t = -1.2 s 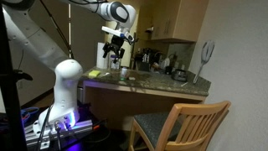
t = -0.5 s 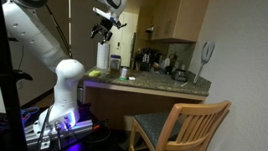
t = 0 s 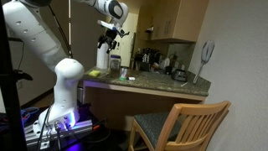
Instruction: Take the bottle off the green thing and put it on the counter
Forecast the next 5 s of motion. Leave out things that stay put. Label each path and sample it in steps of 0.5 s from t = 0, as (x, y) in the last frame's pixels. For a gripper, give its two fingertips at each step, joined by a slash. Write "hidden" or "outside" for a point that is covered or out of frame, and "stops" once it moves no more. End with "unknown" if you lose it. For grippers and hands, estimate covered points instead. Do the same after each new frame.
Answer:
gripper: (107, 53)/(99, 48) (113, 63)/(106, 59) (116, 64)/(109, 60) (122, 68)/(117, 65) (124, 67)/(118, 64) (125, 69)/(120, 66) (126, 69)/(121, 66) (127, 70)/(122, 67) (126, 70)/(122, 69) (125, 70)/(122, 68) (122, 63)/(119, 61)

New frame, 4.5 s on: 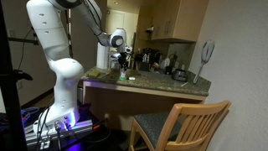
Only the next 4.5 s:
small clear bottle with white label: (123, 72) (121, 69) (119, 65) (118, 66) (117, 68) (118, 69) (117, 69) (120, 70) (122, 71) (122, 72)
gripper: (125, 70)/(122, 68) (123, 64)/(119, 61) (120, 59)/(116, 57) (119, 64)/(116, 62) (119, 67)/(116, 65) (120, 67)/(116, 66) (119, 67)/(115, 65) (122, 68)/(118, 67) (124, 69)/(120, 68) (124, 71)/(119, 69)

